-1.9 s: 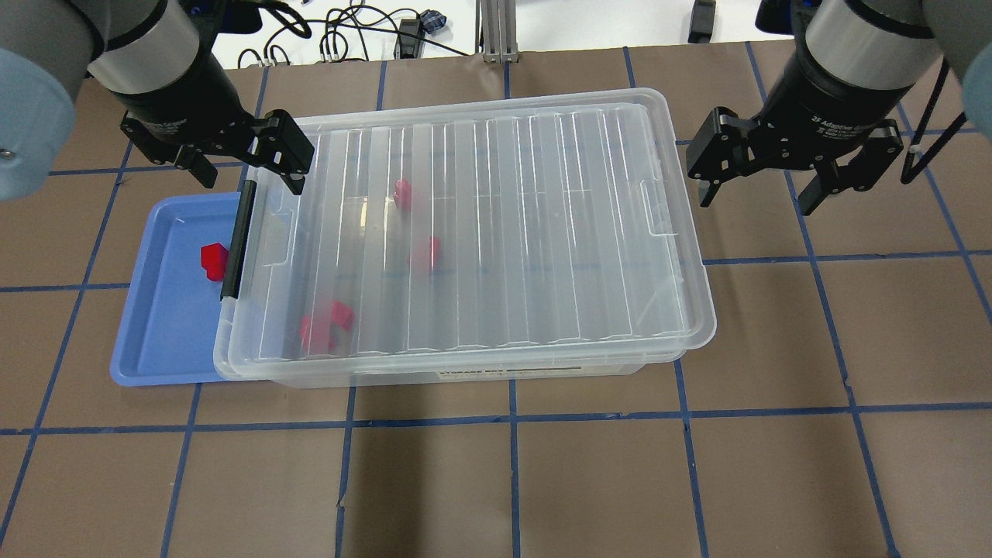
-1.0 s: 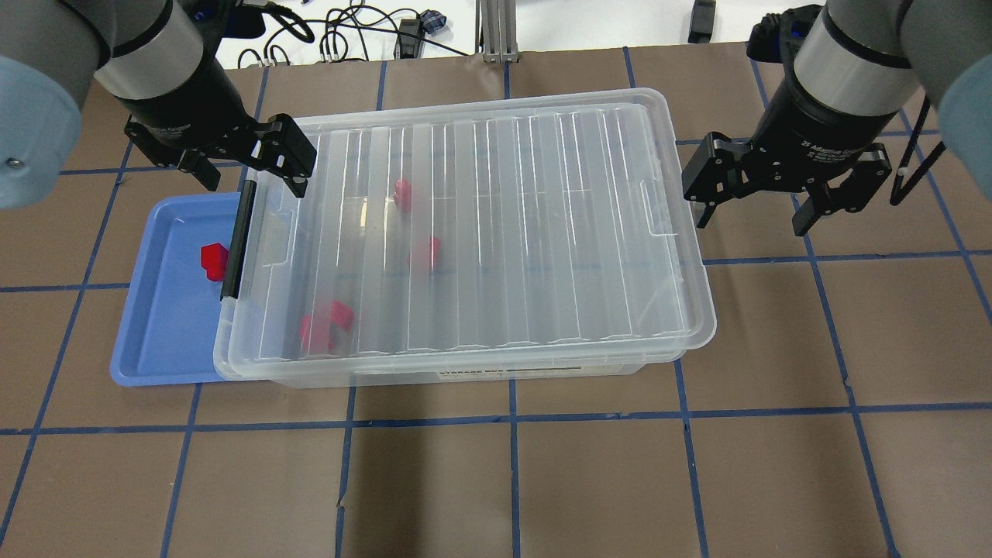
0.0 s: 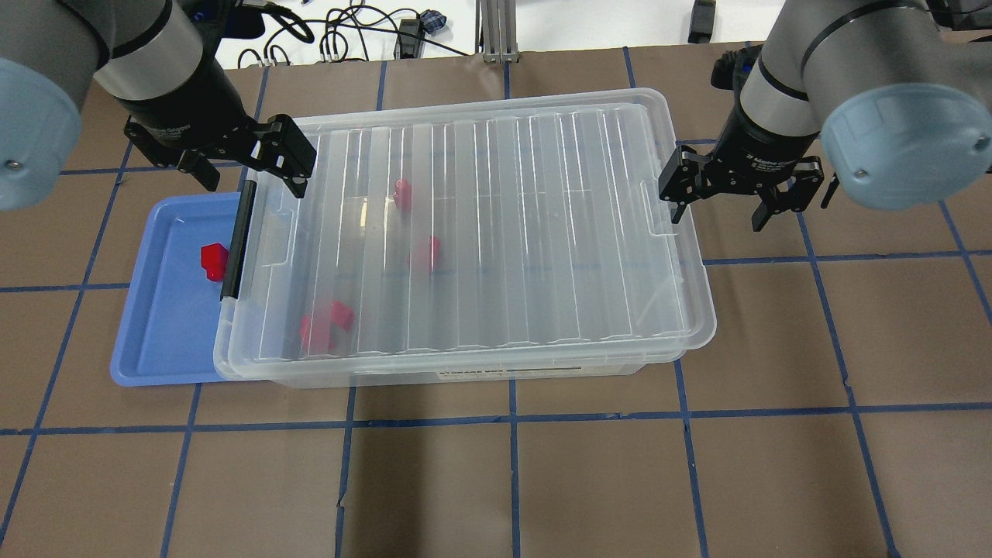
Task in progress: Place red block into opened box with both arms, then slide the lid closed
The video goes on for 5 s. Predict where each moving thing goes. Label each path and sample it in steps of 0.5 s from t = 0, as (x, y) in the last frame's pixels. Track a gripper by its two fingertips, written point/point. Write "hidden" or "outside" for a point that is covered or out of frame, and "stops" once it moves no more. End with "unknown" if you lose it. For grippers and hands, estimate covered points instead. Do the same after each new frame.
clear plastic lid: (467, 229) (467, 229) (468, 229) (470, 228) (503, 226) (539, 225) (574, 223) (591, 222) (607, 220) (616, 220) (625, 220)
robot's left gripper: (220, 184)/(300, 190) (220, 182)/(300, 188) (221, 183)/(300, 188) (220, 182)/(300, 188) (223, 187)/(302, 192) (203, 190)/(283, 195) (108, 198)/(185, 186) (109, 210)/(175, 201) (143, 224)/(201, 216) (157, 242)/(210, 233) (190, 257)/(239, 248)
robot's right gripper: (678, 217)/(752, 225) (668, 209)/(737, 216) (673, 209)/(741, 215) (677, 208)/(744, 214) (699, 206)/(766, 210) (742, 200)/(810, 204) (775, 196)/(844, 197) (797, 193)/(867, 190) (814, 186)/(885, 179) (829, 187)/(900, 178) (834, 188)/(905, 178)

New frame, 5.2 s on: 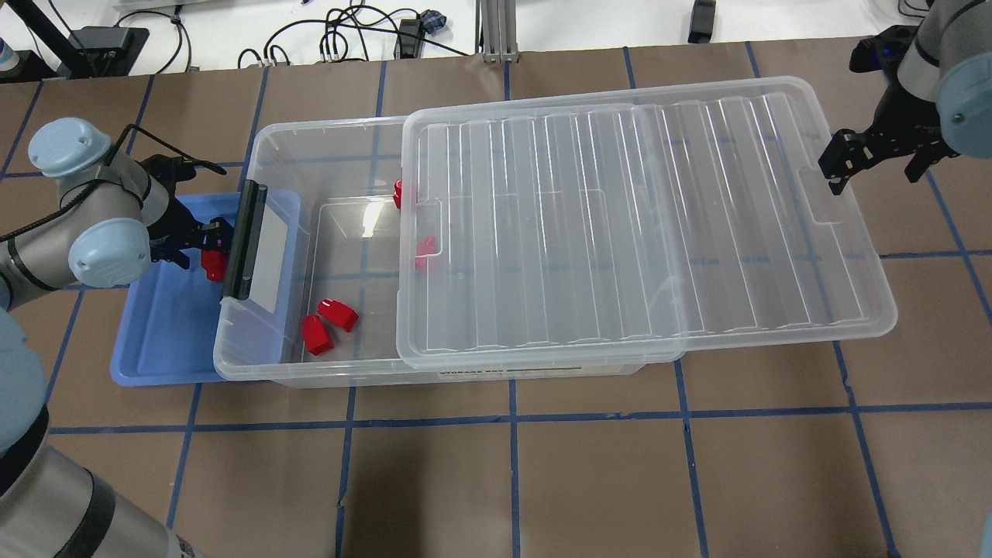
red block: (214, 262) (206, 262) (209, 224) (221, 170) (278, 188) (305, 217) (333, 246) (350, 259) (362, 264) stops
robot's left gripper: (190, 265)/(237, 257) (201, 268)/(225, 264) (176, 228)/(196, 224) (218, 172)/(241, 169) (299, 196)/(322, 192) (321, 227)/(342, 223) (333, 252)/(353, 248) (349, 263)/(368, 259) (346, 265)/(379, 259) (341, 245)/(375, 238) (297, 209)/(355, 200)
robot's right gripper: (837, 187)/(908, 176) (843, 177)/(915, 165) (876, 152)/(959, 138) (894, 154)/(984, 140) (891, 167)/(979, 154) stops

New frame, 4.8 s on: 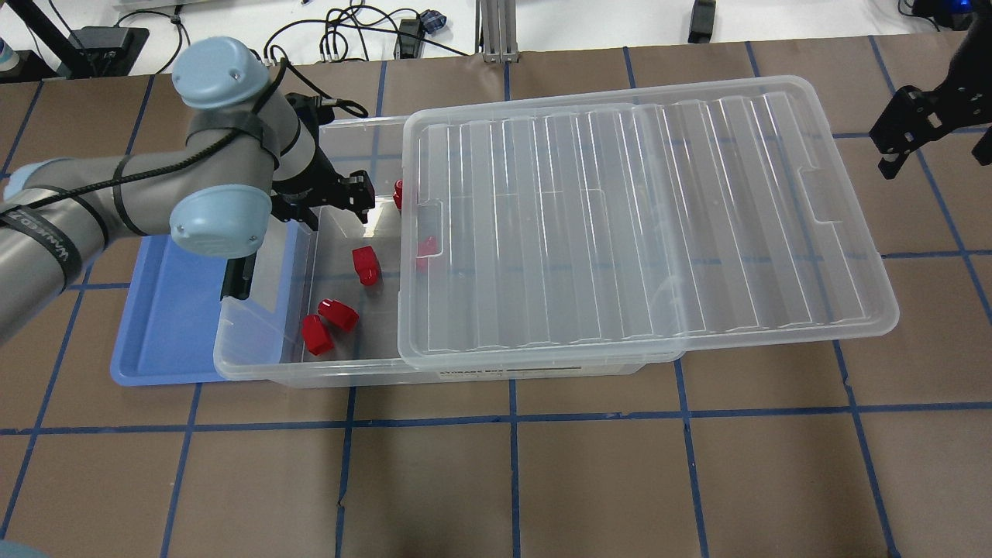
clear plastic lid: (631, 220) (631, 220) (631, 220) (631, 220) (631, 220) (600, 222) (565, 224) (529, 226) (506, 227) (486, 229) (472, 229)
robot's left gripper: (319, 225)/(363, 218) (257, 179)/(327, 169) (215, 166)/(296, 155) (210, 168)/(291, 165) (200, 178)/(283, 175) (193, 184)/(277, 180) stops
robot's right gripper: (889, 172)/(976, 159) (888, 170)/(975, 157) (887, 161)/(968, 151) (880, 160)/(954, 152) (865, 178)/(936, 169) (848, 183)/(917, 176) (812, 179)/(879, 174) (756, 177)/(824, 175) (712, 179)/(780, 180) (698, 179)/(765, 183) (696, 179)/(763, 184)

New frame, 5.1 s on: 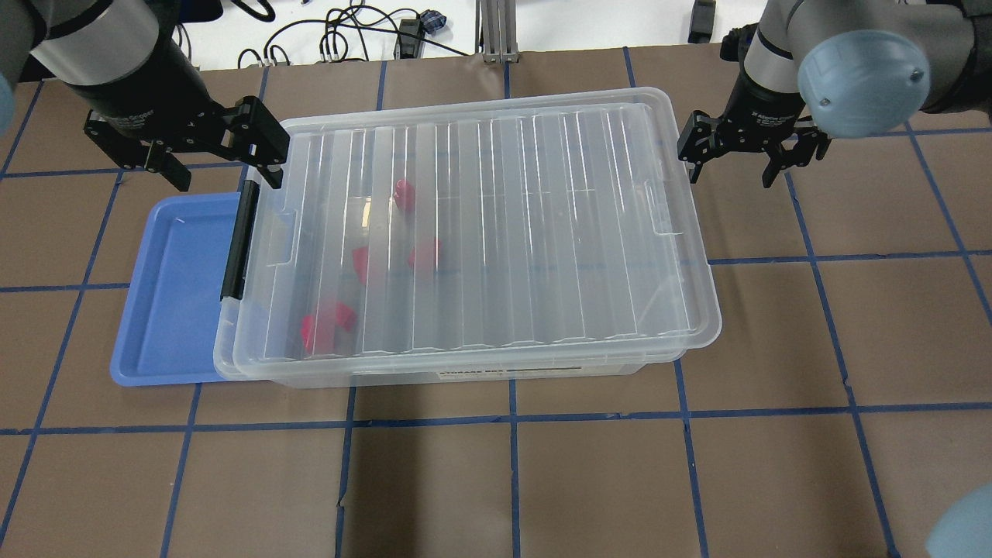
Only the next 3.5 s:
robot's right gripper: (696, 177)/(763, 181) (713, 168)/(788, 172) (712, 185)/(797, 188) (705, 192)/(792, 193) (707, 191)/(794, 192) (710, 187)/(799, 188) stops

